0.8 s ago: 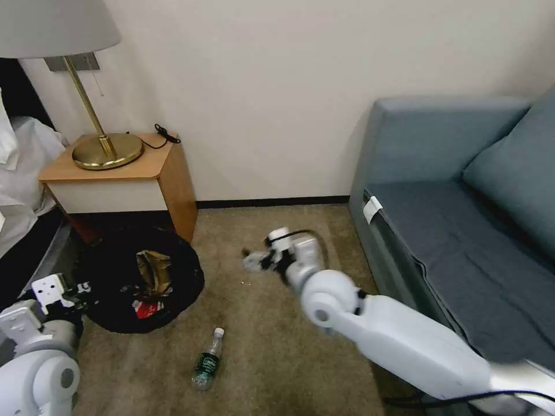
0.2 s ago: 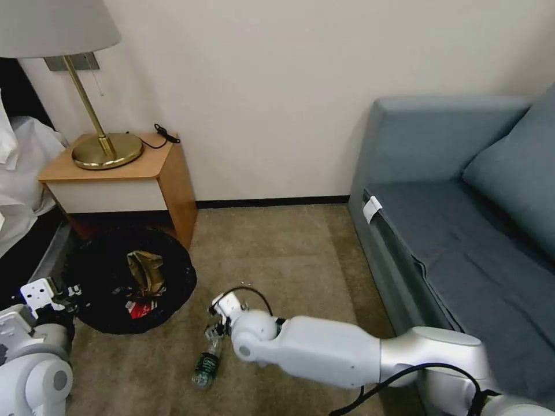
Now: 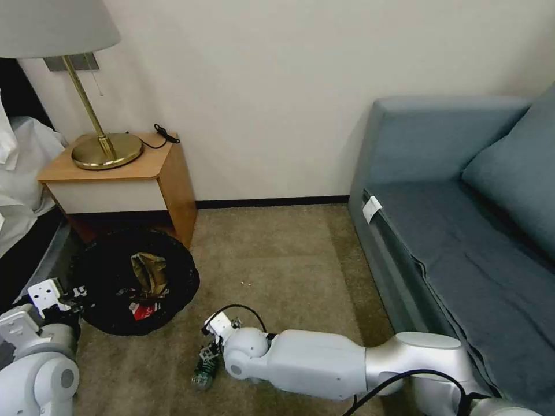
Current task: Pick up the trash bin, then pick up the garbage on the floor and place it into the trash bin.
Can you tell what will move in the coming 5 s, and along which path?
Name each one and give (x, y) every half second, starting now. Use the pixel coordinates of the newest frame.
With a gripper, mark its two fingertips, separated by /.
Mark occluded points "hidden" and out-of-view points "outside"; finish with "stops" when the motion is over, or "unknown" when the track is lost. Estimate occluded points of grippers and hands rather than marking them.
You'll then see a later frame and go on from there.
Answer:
trash bin with black liner: (134, 282) (137, 283) (138, 283) (139, 283) (141, 283) (141, 283) (142, 283) (143, 283) (148, 290) (159, 291) (162, 290)
plastic water bottle with green label: (208, 361) (208, 361) (208, 361) (208, 361) (207, 361) (212, 360) (217, 359) (228, 335) (263, 261) (179, 242) (177, 274)
robot's left gripper: (79, 283)/(80, 282) (84, 284)/(85, 283) (85, 285)/(87, 284) (85, 285)/(87, 284) (89, 285)/(90, 284) (89, 284)/(90, 284) (88, 283)/(90, 283) (89, 283)/(91, 282) (97, 291)/(99, 290) (110, 292)/(111, 292) (116, 292)/(117, 291)
robot's right gripper: (231, 322)/(206, 346) (225, 333)/(200, 358) (219, 341)/(193, 369) (218, 342)/(194, 370) (221, 343)/(198, 370) (221, 347)/(205, 366) (225, 351)/(214, 364) (227, 340)/(223, 345) (260, 260)/(256, 263) (184, 237)/(177, 240) (167, 277)/(156, 285)

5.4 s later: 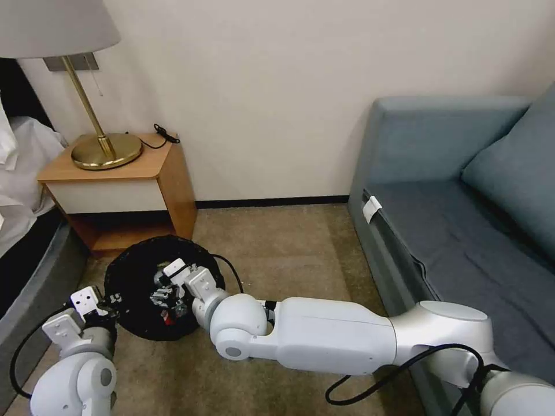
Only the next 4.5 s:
trash bin with black liner: (164, 289) (164, 296) (170, 318) (171, 326) stops
plastic water bottle with green label: (175, 299) (175, 308) (178, 330) (177, 337) stops
robot's left gripper: (115, 291)/(117, 290) (122, 307)/(123, 306) (128, 329)/(129, 328) (123, 335)/(133, 326) (106, 284)/(141, 273) (125, 266)/(167, 267) (128, 264)/(172, 267) (110, 266)/(158, 265) (110, 266)/(158, 265) unknown
robot's right gripper: (179, 267)/(153, 286) (192, 245)/(154, 268) (198, 242)/(160, 264) (207, 245)/(170, 265) (238, 231)/(202, 245) (382, 180)/(335, 186) (417, 221)/(366, 217) (411, 227)/(361, 223) (410, 227)/(360, 223) unknown

